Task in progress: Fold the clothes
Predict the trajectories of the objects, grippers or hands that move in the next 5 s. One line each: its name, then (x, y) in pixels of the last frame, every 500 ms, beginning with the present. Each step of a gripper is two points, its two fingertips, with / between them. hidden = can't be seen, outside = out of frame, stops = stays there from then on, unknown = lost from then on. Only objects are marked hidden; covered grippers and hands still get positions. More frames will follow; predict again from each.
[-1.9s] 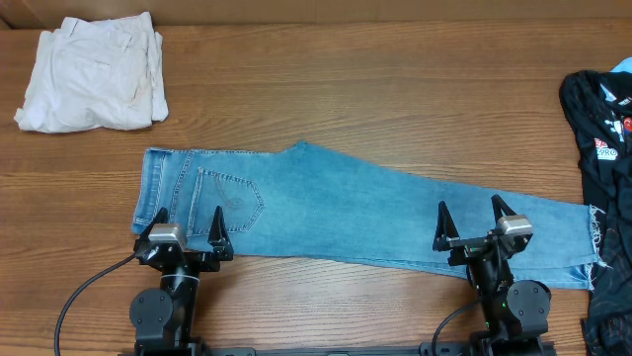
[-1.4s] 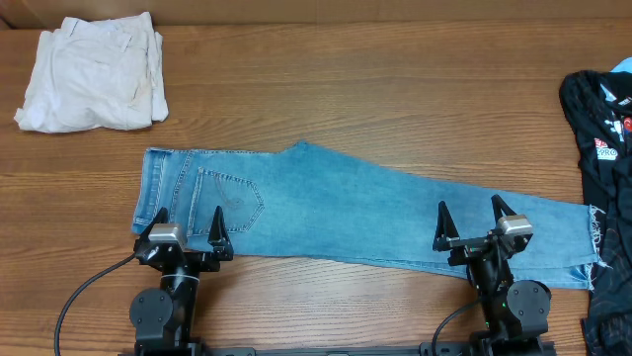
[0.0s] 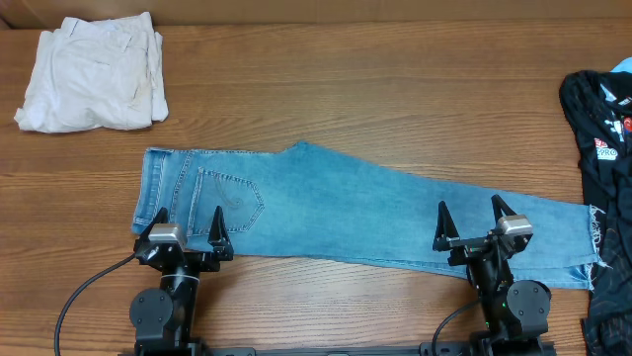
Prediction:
robot's right gripper: (442, 204)/(493, 198) (442, 204)/(493, 198) (442, 204)/(493, 198) (442, 204)/(493, 198) (442, 204)/(494, 198) (442, 204)/(493, 198) (442, 204)/(493, 198) (442, 204)/(493, 198) (442, 204)/(493, 198) (442, 203)/(493, 197) (466, 192)/(525, 186)

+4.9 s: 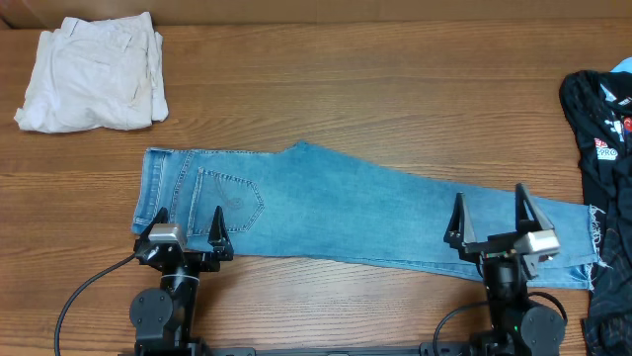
robot's right gripper: (461, 194)/(518, 186) (488, 188)/(546, 194) (531, 206)/(594, 235) (501, 201)/(564, 229) (534, 163)/(578, 204) (619, 188)/outside outside (606, 198)/outside (575, 221)/(623, 244) (582, 221)/(623, 240) (570, 226)/(609, 244)

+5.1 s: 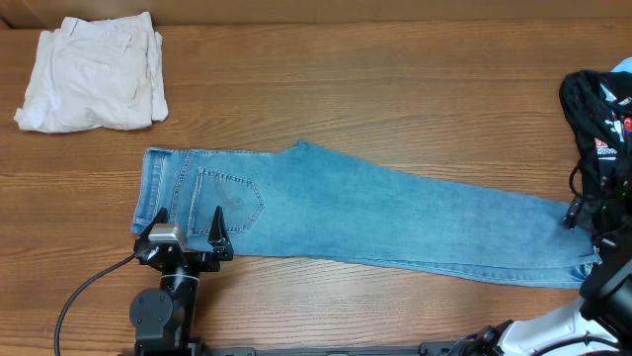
blue jeans: (346, 213) (346, 213) (345, 212) (344, 210) (335, 208) (319, 207) stops
robot's right gripper: (565, 229)/(603, 247) (566, 230)/(599, 245) (575, 242)/(580, 245) (583, 230)/(584, 230) (530, 205)/(531, 205) (453, 193)/(454, 193) (431, 191)/(432, 191) (420, 193)/(430, 196) (415, 176)/(455, 189) (469, 186)/(469, 186) (456, 222)/(456, 222)

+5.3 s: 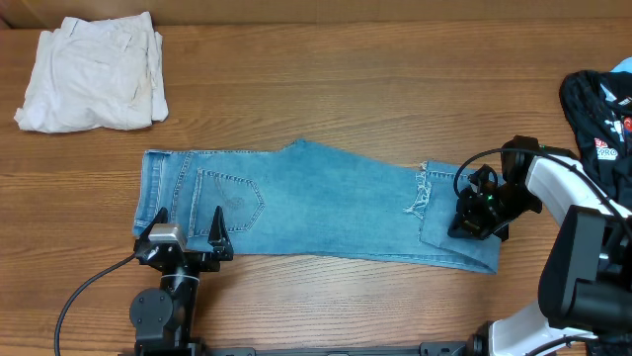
blue jeans: (314, 207) (314, 207) (314, 207) (314, 207) (314, 207) (314, 207) (314, 206) (315, 204) (321, 201) (325, 198) (316, 198)
robot's right gripper: (450, 234)/(450, 235) (500, 186)/(500, 186) (459, 214)/(459, 214) (459, 223)/(459, 223) (499, 174)/(531, 199) (494, 204)/(520, 226) (481, 220)/(505, 241) (487, 227)/(490, 230) (491, 224)/(491, 224) (503, 207)/(503, 207) (444, 205)/(444, 205)

